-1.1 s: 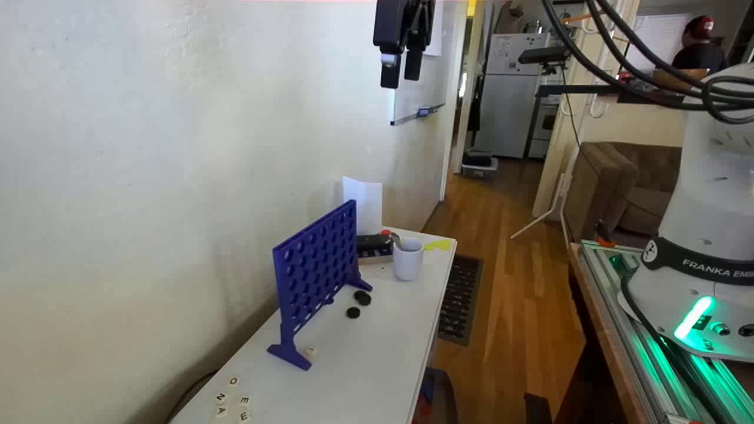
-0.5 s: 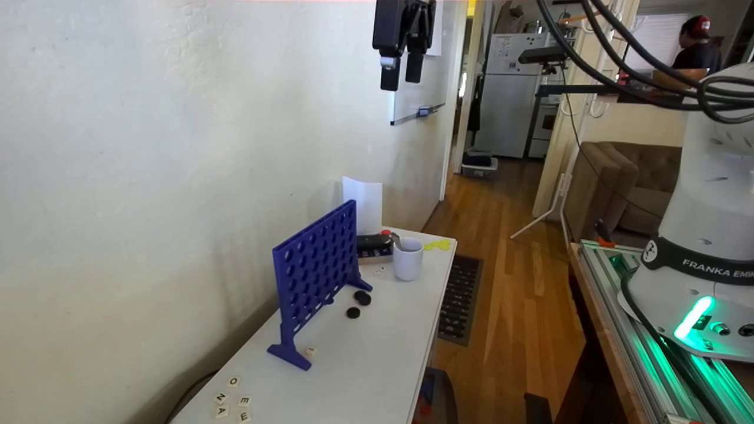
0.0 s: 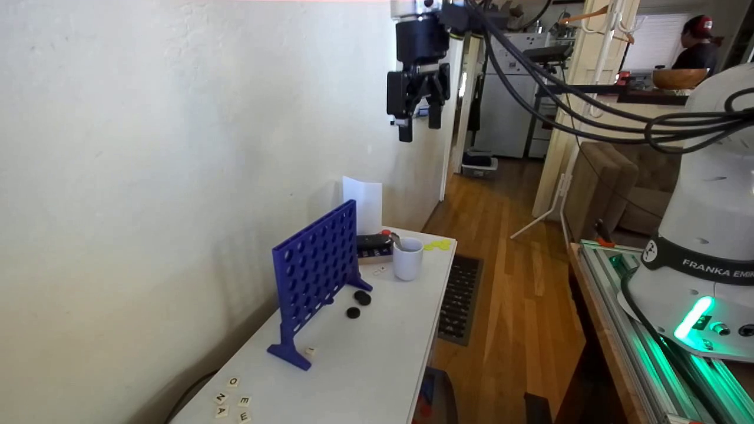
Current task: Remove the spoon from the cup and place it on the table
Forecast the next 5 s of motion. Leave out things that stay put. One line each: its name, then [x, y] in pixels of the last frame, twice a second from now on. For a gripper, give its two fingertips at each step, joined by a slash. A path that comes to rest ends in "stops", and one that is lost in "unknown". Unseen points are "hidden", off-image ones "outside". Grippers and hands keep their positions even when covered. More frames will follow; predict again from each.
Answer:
metal spoon: [401, 249] [401, 249] [401, 249] [401, 249] [401, 249] [401, 249] [401, 249] [401, 249] [401, 250] [405, 242] [411, 232]
gripper: [433, 127]/[406, 139] [425, 160]/[403, 178] [427, 186]/[405, 206] [428, 194]/[407, 215] [425, 206]/[404, 227] [415, 217]/[400, 232] [407, 223]/[394, 238] [401, 228]/[391, 240] [400, 234]/[395, 240] [397, 231]/[396, 232] [408, 212]/[407, 213]

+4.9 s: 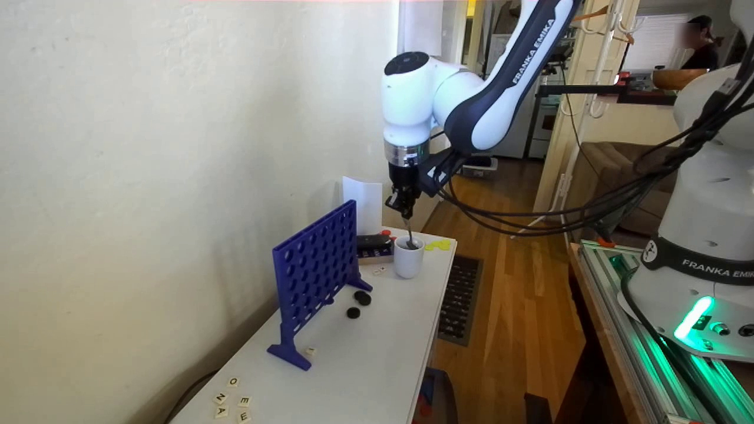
metal spoon: [410, 234] [416, 216] [406, 230] [397, 259] [390, 270] [375, 285] hidden hidden hidden hidden hidden
gripper: [406, 215]/[405, 216] [415, 191]/[413, 192] [404, 206]/[402, 207] [391, 246]/[389, 247] [388, 246]/[387, 248] [359, 270]/[358, 271] [355, 285]/[354, 287] [364, 298]/[363, 299] [368, 308]/[367, 310] [368, 311]/[367, 312] [368, 324]/[358, 339]

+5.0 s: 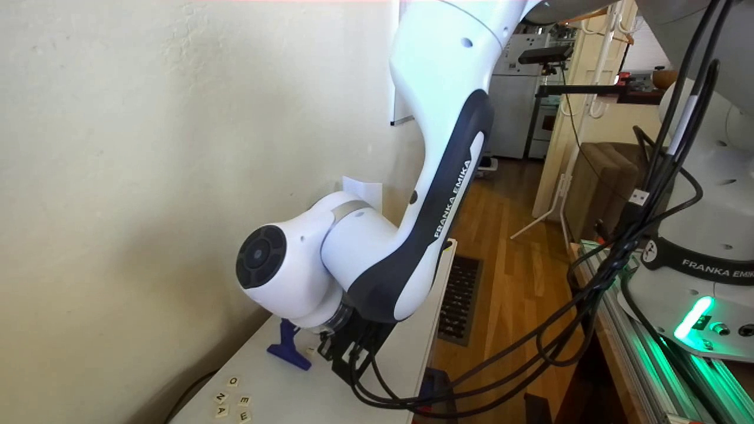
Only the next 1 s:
gripper: [368, 324]/[358, 339] [371, 324]/[347, 358] [350, 302]/[309, 334]

